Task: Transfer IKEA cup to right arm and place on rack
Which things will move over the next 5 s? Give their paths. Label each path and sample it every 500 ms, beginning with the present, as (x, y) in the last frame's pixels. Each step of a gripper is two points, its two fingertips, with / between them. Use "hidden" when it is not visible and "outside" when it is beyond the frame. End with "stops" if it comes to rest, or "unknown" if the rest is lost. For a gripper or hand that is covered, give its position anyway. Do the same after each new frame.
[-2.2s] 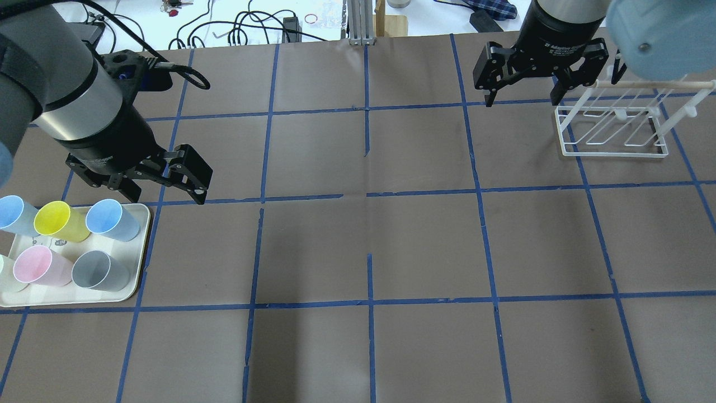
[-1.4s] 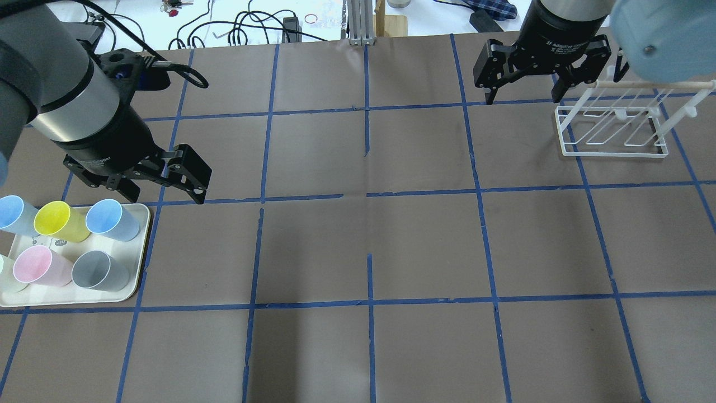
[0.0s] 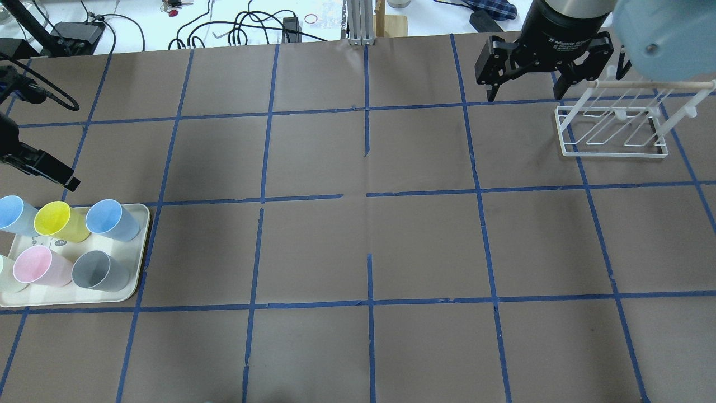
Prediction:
light blue plastic cup: (113, 221) (113, 221) (113, 221) (113, 221) (113, 221) (113, 221) (109, 208) (135, 170) (185, 132) (241, 95) (291, 61)
robot's left gripper: (34, 170)/(75, 185) (55, 175)/(88, 192) (69, 188)/(92, 201) (80, 196)/(101, 208) (87, 200)/(106, 211) (98, 207)/(109, 213) (99, 203)/(99, 204) (115, 169)/(116, 169) (170, 142)/(171, 141) (230, 116)/(231, 114) (285, 88)/(285, 86)
robot's right gripper: (494, 95)/(555, 93) (499, 95)/(560, 94) (499, 97)/(560, 95) (478, 98)/(536, 102) (475, 97)/(525, 121) (467, 83)/(502, 130) (444, 64)/(467, 122) (414, 26)/(427, 95) (391, 22)/(404, 90) (389, 21)/(401, 83) (392, 10)/(399, 74)

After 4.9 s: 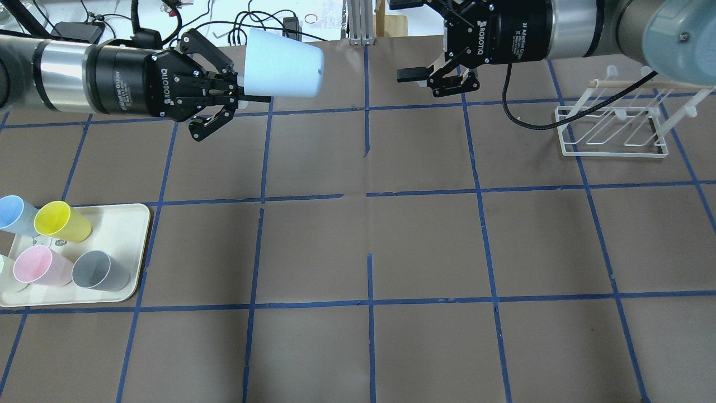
light blue plastic cup: (283, 66) (314, 46) (325, 51) (334, 59) (337, 58) (340, 56) (343, 55) (342, 54) (341, 49) (343, 49) (349, 59)
robot's left gripper: (274, 94)/(274, 92) (311, 75)/(310, 73) (321, 85)/(321, 83) (328, 89)/(327, 87) (337, 87)/(337, 85) (338, 86)/(337, 84) (338, 85)/(337, 83) (337, 84)/(337, 82) (336, 93)/(332, 73) (316, 108)/(303, 38) (256, 140)/(261, 75)
robot's right gripper: (390, 9)/(398, 73) (391, 18)/(398, 83) (378, 19)/(386, 85) (363, 24)/(373, 89) (355, 28)/(366, 93) (354, 22)/(364, 88) (353, 23)/(362, 85) (349, 27)/(356, 75) (349, 20)/(356, 69) (350, 15)/(357, 65) (353, 19)/(363, 68)

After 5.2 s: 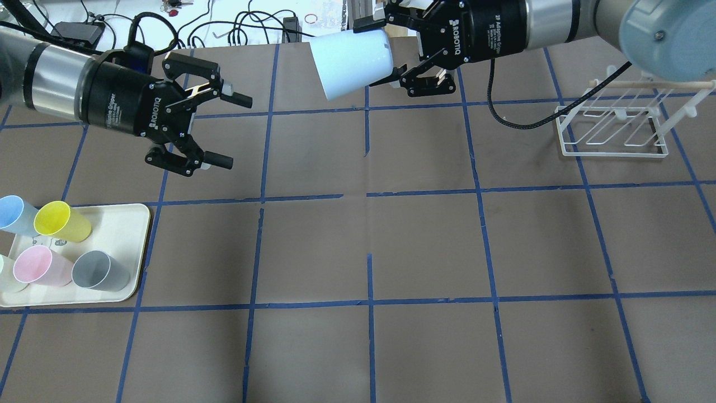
light blue plastic cup: (351, 63) (387, 101) (464, 120) (545, 112) (613, 92) (624, 94) (623, 101) (620, 108) (613, 117) (606, 125) (606, 125)
robot's left gripper: (234, 162)/(252, 108) (137, 188)/(185, 165) (110, 178)/(170, 171) (132, 186)/(193, 183) (136, 199)/(197, 196) stops
robot's right gripper: (356, 33)/(369, 78) (382, 78)/(406, 107) (446, 105)/(477, 119) (554, 89)/(593, 91) (610, 72)/(650, 71) (610, 81)/(648, 81) (613, 89)/(650, 89) (610, 88)/(650, 88) (600, 82)/(651, 82) (560, 84)/(614, 81) (500, 97)/(557, 91)

